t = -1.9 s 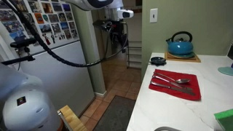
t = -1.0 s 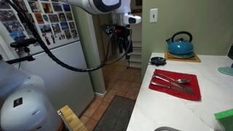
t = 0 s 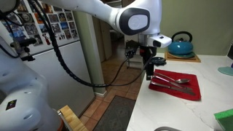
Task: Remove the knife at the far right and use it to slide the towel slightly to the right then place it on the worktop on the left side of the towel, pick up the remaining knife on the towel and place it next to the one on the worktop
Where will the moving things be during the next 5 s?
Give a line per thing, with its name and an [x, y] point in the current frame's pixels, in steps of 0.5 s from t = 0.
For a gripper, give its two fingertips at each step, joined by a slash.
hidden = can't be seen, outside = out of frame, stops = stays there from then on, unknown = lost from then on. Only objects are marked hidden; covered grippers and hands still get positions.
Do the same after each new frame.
silver table knife: [173, 88] [173, 88] [173, 88] [173, 88] [173, 88] [173, 88] [173, 88] [175, 83] [176, 67] [173, 59] [170, 61]
gripper: [149, 80]/[146, 70] [156, 88]/[154, 77] [161, 89]/[160, 78] [164, 89]/[163, 81] [164, 88]/[164, 83] [163, 88]/[163, 85] [163, 88]/[163, 85] [166, 86]/[166, 84] [167, 67]/[166, 65] [164, 61]/[164, 59] [164, 63]/[163, 61]

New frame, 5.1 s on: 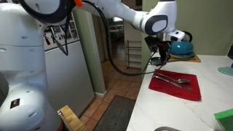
silver table knife: [170, 61] [169, 64] [170, 66] [171, 67] [172, 68] [173, 70] [173, 71] [173, 74] [173, 76] [171, 73] [168, 69]
silver table knife: [172, 83] [172, 83] [172, 83] [172, 83] [172, 83] [172, 83] [172, 83] [174, 85] [176, 88] stops
red towel: [175, 84] [175, 84] [175, 84] [175, 84] [175, 84] [175, 84] [175, 84] [177, 86] [181, 89] stops
gripper: [164, 64]/[163, 62] [163, 67]/[162, 65] [165, 69]/[164, 67] [166, 69]/[165, 67] [166, 69]/[166, 68] [167, 71]/[167, 70] [167, 73]/[167, 72] [168, 76]/[167, 75] [169, 79]/[168, 78] [165, 75]/[164, 74] [162, 70]/[161, 69]

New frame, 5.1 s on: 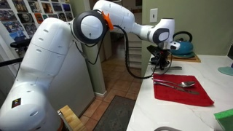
gripper: [162, 70]/[161, 69] [164, 71]/[163, 70] [166, 71]/[164, 70] [167, 72]/[165, 71] [167, 72]/[164, 70] [169, 71]/[162, 67] [173, 65]/[165, 60] [171, 68]/[166, 62] [168, 78]/[167, 70] [166, 80]/[165, 72] [165, 87]/[164, 81]

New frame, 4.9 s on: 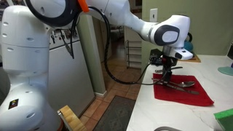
silver table knife: [176, 88] [177, 88] [177, 88] [177, 88] [177, 87] [178, 84] [179, 77] [171, 68] [167, 64] stops
gripper: [165, 86]/[164, 78] [165, 87]/[164, 84] [165, 87]/[164, 84] [164, 89]/[164, 85] [164, 88]/[164, 86] [166, 85]/[166, 84] [168, 80]/[167, 78] [162, 72]/[161, 70] [158, 66]/[157, 64] stops

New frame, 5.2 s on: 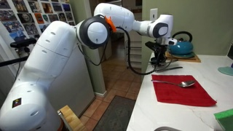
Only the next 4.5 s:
gripper: [160, 66]/[158, 65] [160, 68]/[159, 67] [160, 69]/[158, 68] [160, 69]/[159, 68] [161, 69]/[160, 68] [161, 70]/[160, 69] [162, 70]/[160, 68] [162, 68]/[159, 66] [166, 65]/[160, 62] [164, 54]/[156, 51]

